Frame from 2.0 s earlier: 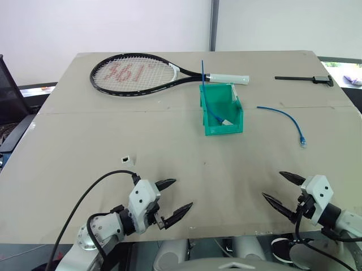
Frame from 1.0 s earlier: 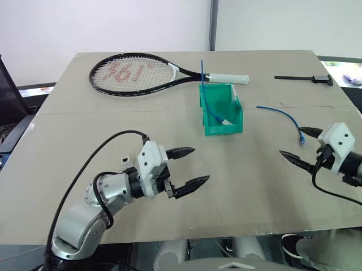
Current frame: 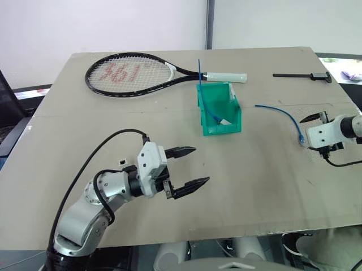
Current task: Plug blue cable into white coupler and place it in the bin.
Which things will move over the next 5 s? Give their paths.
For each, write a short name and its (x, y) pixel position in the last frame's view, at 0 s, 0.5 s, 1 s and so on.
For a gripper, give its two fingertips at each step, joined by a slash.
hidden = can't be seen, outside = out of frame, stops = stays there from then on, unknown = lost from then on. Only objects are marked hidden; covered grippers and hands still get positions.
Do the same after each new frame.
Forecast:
blue network cable: (287, 119) (285, 118) (282, 121) (261, 145) (223, 155) (222, 155) (224, 152) (233, 139) (241, 125) (247, 119) (249, 116)
left gripper: (196, 148)/(210, 178) (195, 150)/(209, 178) (193, 149)/(209, 176) (187, 150)/(203, 175) (174, 149)/(187, 173) (185, 152)/(193, 175) (199, 155)/(201, 167) (205, 145)/(207, 155) (211, 136)/(213, 143) (197, 129)/(203, 138) (156, 120)/(169, 137)
right gripper: (299, 122)/(306, 147) (290, 129)/(300, 143) (285, 140)/(287, 144) (246, 160)/(247, 164) (211, 161)/(210, 170) (238, 149)/(231, 178) (253, 159)/(242, 186) (237, 148)/(231, 165) (220, 136)/(220, 145) (215, 133)/(217, 137) (220, 135)/(221, 139)

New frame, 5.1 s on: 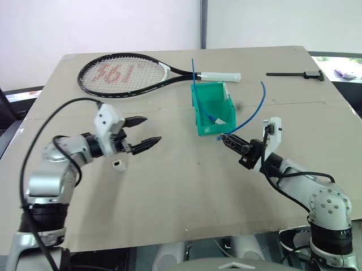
blue network cable: (249, 116) (242, 115) (245, 116) (247, 115) (242, 102) (218, 101) (190, 112) (181, 120) (177, 124) (180, 101) (184, 78)
white coupler: (119, 165) (122, 164) (120, 164) (127, 164) (169, 155) (198, 151) (202, 151) (203, 152) (204, 148) (210, 128) (216, 107)
left gripper: (148, 119)/(162, 137) (112, 147)/(124, 167) (119, 150)/(131, 168) (127, 159)/(134, 168) (172, 154)/(174, 160) (200, 149)/(202, 156) (204, 150)/(205, 156) (204, 150)/(205, 157) (205, 146)/(207, 153) (212, 126)/(213, 131) (218, 107)/(220, 110)
right gripper: (221, 135)/(222, 139) (217, 135)/(219, 139) (219, 138)/(221, 141) (223, 138)/(224, 141) (225, 135)/(225, 139) (217, 137)/(216, 141) (205, 142)/(204, 146) (203, 143)/(203, 147) (207, 145)/(205, 149) (233, 142)/(225, 151) (260, 139)/(245, 153)

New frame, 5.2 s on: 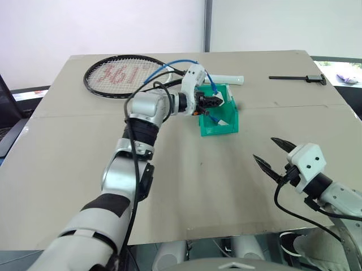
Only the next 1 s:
blue network cable: (186, 69) (199, 82) (208, 90)
white coupler: (218, 99) (223, 108) (227, 113)
left gripper: (220, 99)/(222, 102) (204, 109)/(212, 117) (180, 124)/(195, 139)
right gripper: (270, 138)/(253, 154) (277, 136)/(259, 152) (284, 136)/(265, 152)

